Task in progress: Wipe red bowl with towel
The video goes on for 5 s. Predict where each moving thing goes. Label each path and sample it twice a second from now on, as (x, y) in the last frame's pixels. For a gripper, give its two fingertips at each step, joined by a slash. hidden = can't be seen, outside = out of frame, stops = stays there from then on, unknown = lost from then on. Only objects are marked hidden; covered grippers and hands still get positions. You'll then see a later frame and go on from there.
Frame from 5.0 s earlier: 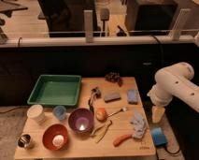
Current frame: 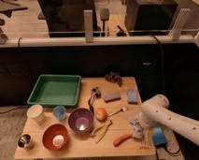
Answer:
light blue towel: (138, 125) (138, 126) (138, 126) (138, 126) (138, 127) (138, 127) (137, 127) (137, 127) (134, 129) (133, 130) (129, 121)
robot's right gripper: (146, 138)/(134, 119) (146, 139)/(134, 121) (144, 138)/(135, 125) (142, 134)/(137, 128) (141, 132)/(139, 129) (142, 134)/(136, 126) (141, 132)/(136, 126) (144, 136)/(133, 122) (143, 135)/(133, 122) (142, 137)/(131, 124) (144, 141)/(129, 122)

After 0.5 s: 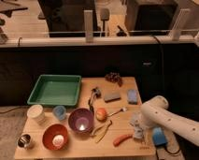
light blue towel: (138, 126) (138, 126) (138, 126) (138, 127) (138, 127) (137, 127) (137, 127) (134, 129) (133, 130) (129, 121) (129, 121)
robot's right gripper: (146, 139)/(134, 121) (144, 138)/(135, 125) (142, 134)/(137, 128) (141, 132)/(139, 129) (142, 134)/(136, 126) (141, 132)/(136, 126) (144, 136)/(133, 122) (143, 135)/(133, 122) (142, 137)/(131, 124) (144, 141)/(129, 122) (142, 141)/(128, 124)

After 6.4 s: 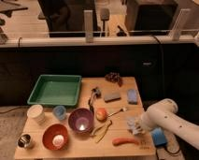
light blue towel: (135, 126) (134, 120) (125, 117) (111, 118) (95, 124) (80, 130) (65, 136) (60, 139) (58, 142) (56, 141) (56, 139)
robot's right gripper: (137, 127)/(136, 126) (137, 119)/(136, 118) (128, 117)/(127, 116) (113, 116)/(111, 115) (96, 118)/(95, 117) (76, 126)/(74, 125) (64, 133)/(62, 133) (59, 137)/(58, 137) (56, 139)/(55, 140) (55, 139)/(53, 139) (55, 136)/(54, 136)

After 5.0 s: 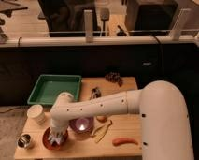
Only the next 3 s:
light blue towel: (56, 139) (56, 140) (56, 141) (56, 143) (60, 138) (60, 134) (56, 133)
robot's right gripper: (55, 136)/(54, 136) (50, 136)/(48, 136) (49, 140)/(47, 141) (54, 144)/(52, 144) (62, 138)/(60, 138) (59, 130)/(57, 130) (48, 134)/(47, 134)

